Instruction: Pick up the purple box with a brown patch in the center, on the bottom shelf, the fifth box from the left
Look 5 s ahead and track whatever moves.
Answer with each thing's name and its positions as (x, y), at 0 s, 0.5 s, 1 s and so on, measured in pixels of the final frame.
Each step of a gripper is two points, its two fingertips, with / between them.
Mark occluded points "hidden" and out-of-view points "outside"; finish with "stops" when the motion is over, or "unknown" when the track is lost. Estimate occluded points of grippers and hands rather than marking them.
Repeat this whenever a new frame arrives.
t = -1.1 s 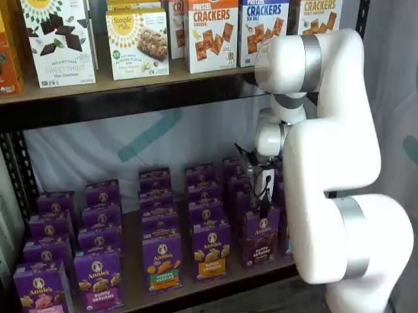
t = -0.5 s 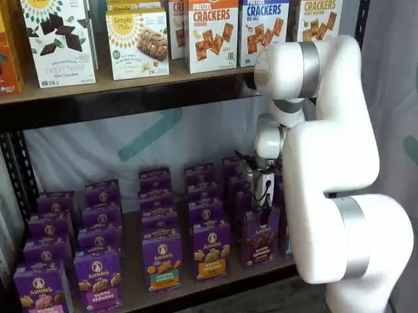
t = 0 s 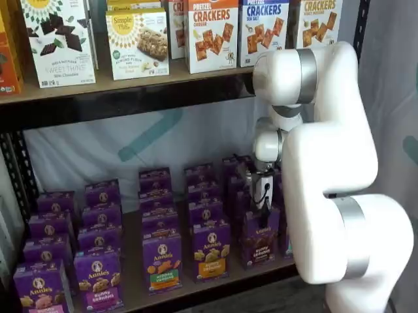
purple box with brown patch: (261, 238) (261, 238) (261, 238) (261, 238) (261, 238) (261, 238) (261, 238) (262, 239) (264, 240) (265, 241) (263, 247)
robot gripper: (263, 228)/(256, 216) (263, 230)/(257, 218) (266, 231)/(259, 220) (267, 233)/(260, 222) (266, 234)/(259, 223) (265, 233)/(260, 225) (264, 232)/(261, 226) (265, 231)/(262, 226) (267, 233)/(264, 227) (268, 234)/(265, 228) (267, 239)/(264, 232)

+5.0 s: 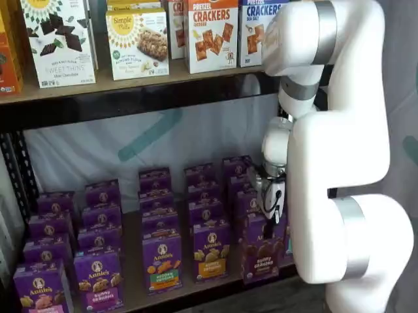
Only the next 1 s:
purple box with brown patch: (263, 247) (255, 254) (252, 259)
robot gripper: (267, 239)/(264, 232) (261, 245)/(257, 238) (257, 251)/(255, 244)

